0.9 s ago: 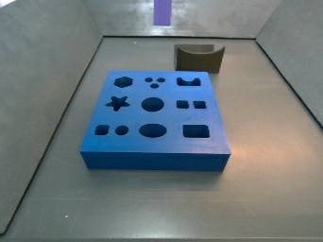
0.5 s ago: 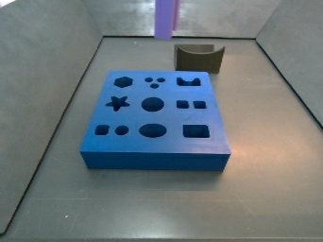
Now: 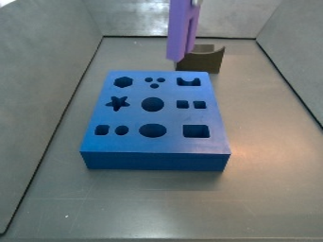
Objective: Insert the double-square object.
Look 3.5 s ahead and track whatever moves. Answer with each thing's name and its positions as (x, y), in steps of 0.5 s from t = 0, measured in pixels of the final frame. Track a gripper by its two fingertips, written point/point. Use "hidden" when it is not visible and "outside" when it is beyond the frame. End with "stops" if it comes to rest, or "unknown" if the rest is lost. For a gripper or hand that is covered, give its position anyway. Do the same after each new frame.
purple H-shaped double-square peg: (183, 16) (181, 38) (186, 53) (194, 66) (195, 78) stops
gripper: (200, 0)/outside (191, 34)/(173, 25) (190, 52)/(179, 41) (198, 63)/(194, 51) (196, 76)/(195, 64) (196, 79)/(194, 67) stops

